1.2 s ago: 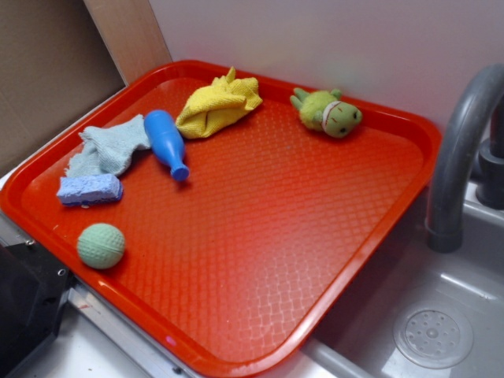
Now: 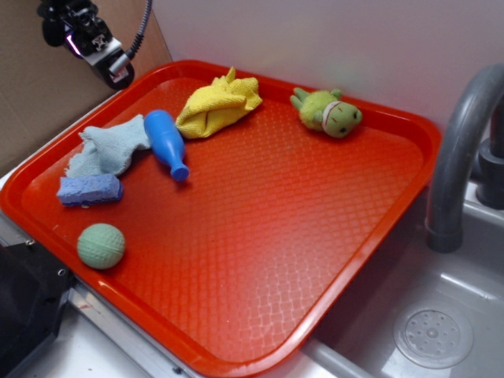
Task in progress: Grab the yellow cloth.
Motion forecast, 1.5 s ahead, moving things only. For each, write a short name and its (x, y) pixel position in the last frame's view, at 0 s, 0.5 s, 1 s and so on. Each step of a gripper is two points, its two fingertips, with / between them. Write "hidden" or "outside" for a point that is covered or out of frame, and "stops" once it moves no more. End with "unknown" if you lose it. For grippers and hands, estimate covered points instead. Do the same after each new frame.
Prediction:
robot's right gripper: (92, 47)/(123, 69) (143, 78)/(174, 98) (207, 96)/(237, 117) (215, 105)/(231, 116)

